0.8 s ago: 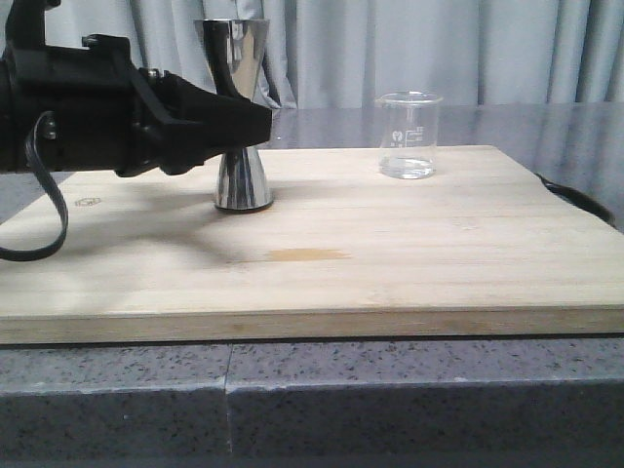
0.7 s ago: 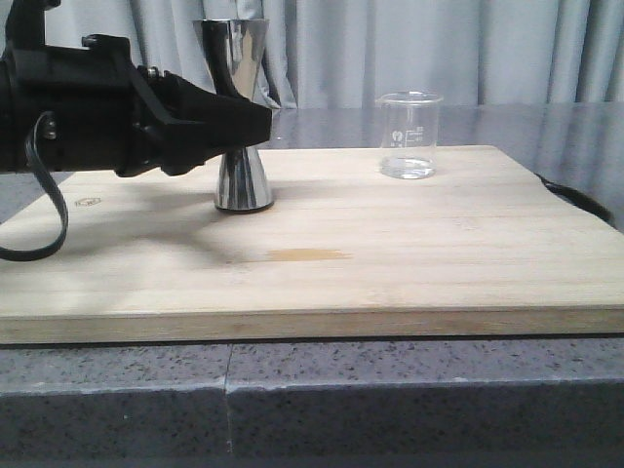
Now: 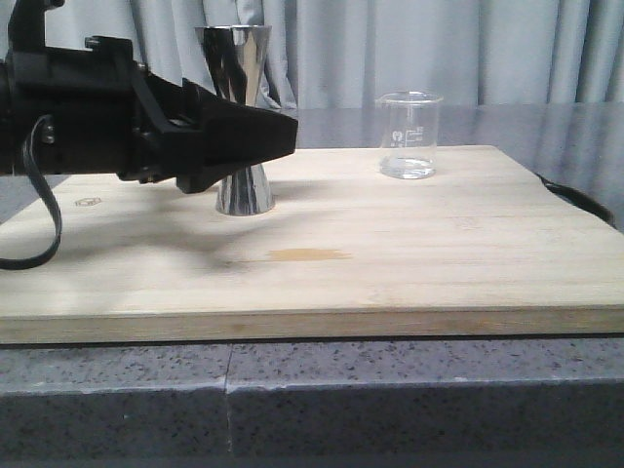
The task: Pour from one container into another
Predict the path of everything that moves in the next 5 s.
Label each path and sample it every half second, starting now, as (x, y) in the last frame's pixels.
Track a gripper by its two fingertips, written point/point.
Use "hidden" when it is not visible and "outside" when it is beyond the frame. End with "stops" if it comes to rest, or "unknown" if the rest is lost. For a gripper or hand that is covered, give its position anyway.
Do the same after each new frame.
robot's left gripper: (253, 120)/(288, 129) (223, 117)/(254, 124) (76, 2)/(113, 6) outside stops

